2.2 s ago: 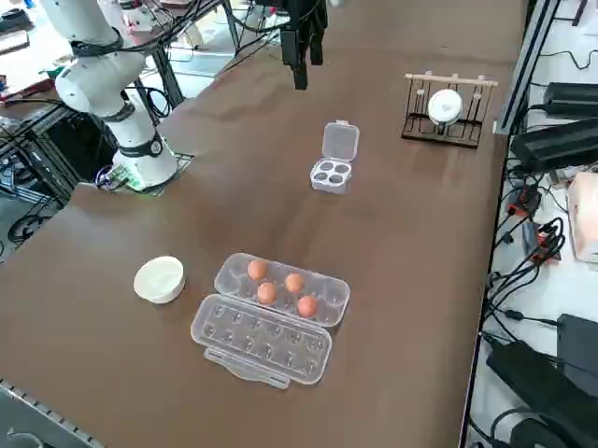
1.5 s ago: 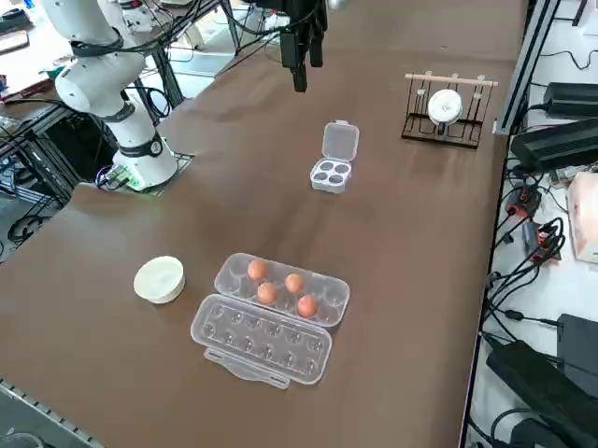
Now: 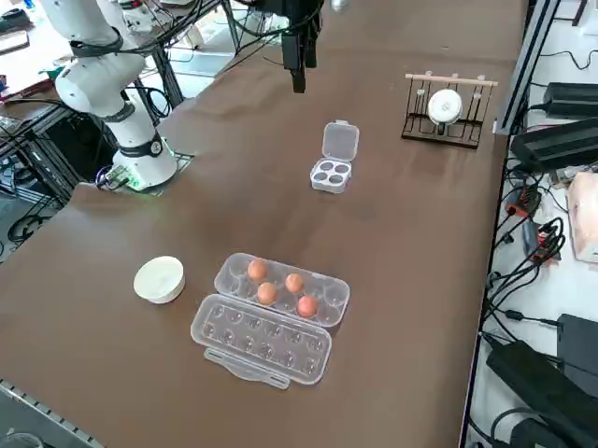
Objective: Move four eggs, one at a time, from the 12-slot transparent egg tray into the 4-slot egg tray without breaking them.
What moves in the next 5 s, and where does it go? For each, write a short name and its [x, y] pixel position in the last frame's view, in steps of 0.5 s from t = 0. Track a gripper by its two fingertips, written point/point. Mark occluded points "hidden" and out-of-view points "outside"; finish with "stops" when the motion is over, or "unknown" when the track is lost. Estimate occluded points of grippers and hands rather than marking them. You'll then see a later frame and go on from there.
gripper: [299, 90]/[311, 66] [293, 91]/[297, 67] [284, 112]/[278, 86] [277, 125]/[266, 100] [267, 148]/[252, 125] [267, 174]/[248, 153] [265, 190]/[244, 171] [264, 207]/[241, 189] [267, 237]/[242, 220] [270, 255]/[244, 239] [269, 267]/[243, 250]

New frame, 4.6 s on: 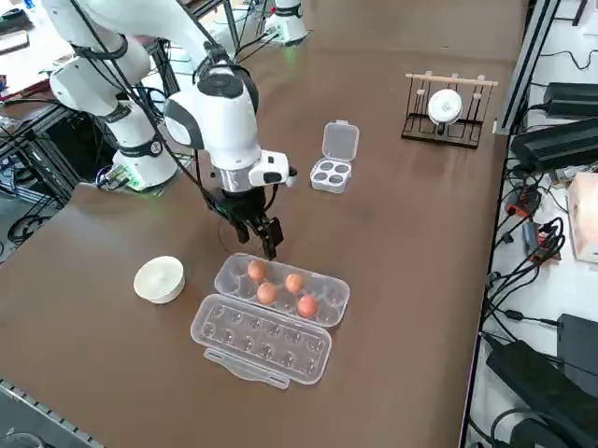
gripper: [271, 258]/[245, 241] [269, 270]/[242, 253] [270, 276]/[243, 261] [265, 281]/[239, 265] [268, 278]/[242, 263] [270, 278]/[244, 264] [269, 279]/[243, 265] [270, 278]/[245, 265] [268, 278]/[247, 267] stops

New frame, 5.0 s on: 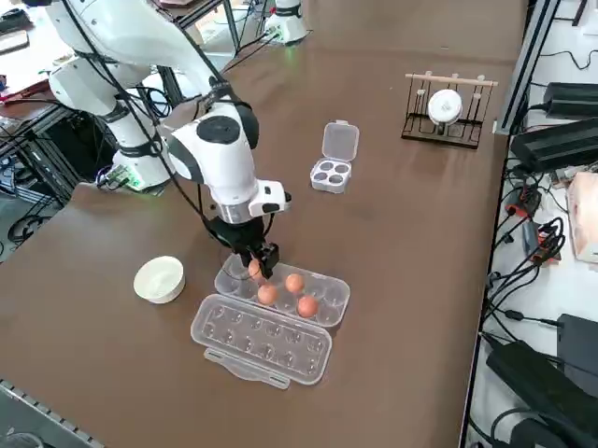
brown egg: [257, 268] [255, 259] [264, 235] [273, 211] [281, 188] [296, 167] [311, 146] [323, 132] [324, 139] [326, 145] [327, 151]
gripper: [267, 275]/[250, 266] [265, 265]/[248, 255] [265, 247]/[248, 237] [278, 228]/[262, 218] [290, 194]/[277, 182] [308, 166]/[297, 154] [321, 141]/[314, 130] [328, 139]/[322, 128] [328, 146]/[323, 136] [330, 152]/[324, 142] [331, 158]/[325, 147]

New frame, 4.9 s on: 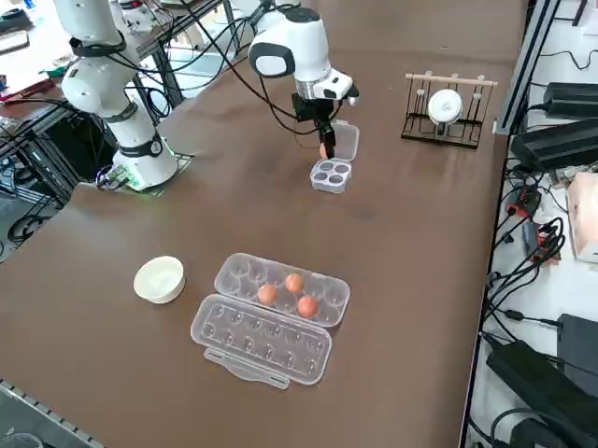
brown egg: [327, 150] [327, 154] [327, 157] [327, 160] stops
gripper: [331, 157]/[325, 146] [331, 161]/[326, 150] [331, 163]/[326, 152] [331, 167]/[326, 156] [331, 169]/[324, 155] [332, 168]/[324, 149] [327, 158]/[320, 136] [321, 192]/[306, 169] [316, 239]/[293, 215] [295, 267]/[267, 245] [282, 281]/[253, 260]

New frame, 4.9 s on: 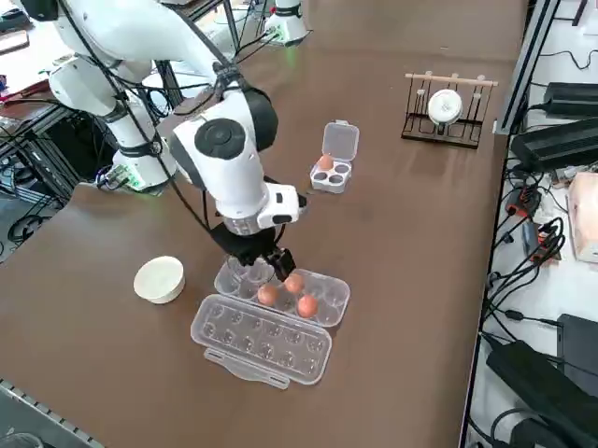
gripper: [283, 278]/[254, 258] [282, 284]/[253, 264] [299, 282]/[268, 264] [314, 281]/[283, 265] [315, 283]/[284, 267] [312, 287]/[283, 272] [310, 289]/[282, 274] [310, 289]/[284, 276] [305, 289]/[286, 279] stops

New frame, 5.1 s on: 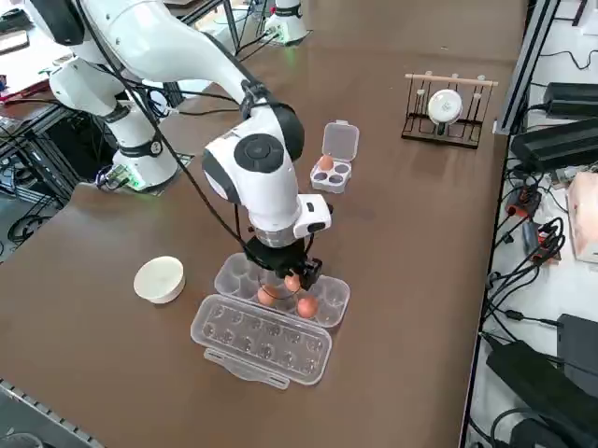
brown egg: [293, 281] [292, 263] [296, 239] [312, 197] [329, 155] [338, 138] [342, 137] [341, 143] [340, 149] [339, 154] [338, 159]
gripper: [305, 286]/[286, 277] [300, 273]/[280, 263] [307, 244]/[287, 232] [324, 202]/[308, 188] [338, 157]/[329, 143] [342, 141]/[337, 128] [348, 141]/[346, 129] [344, 151]/[343, 139] [342, 156]/[341, 144] [341, 161]/[340, 149] [340, 164]/[340, 152]

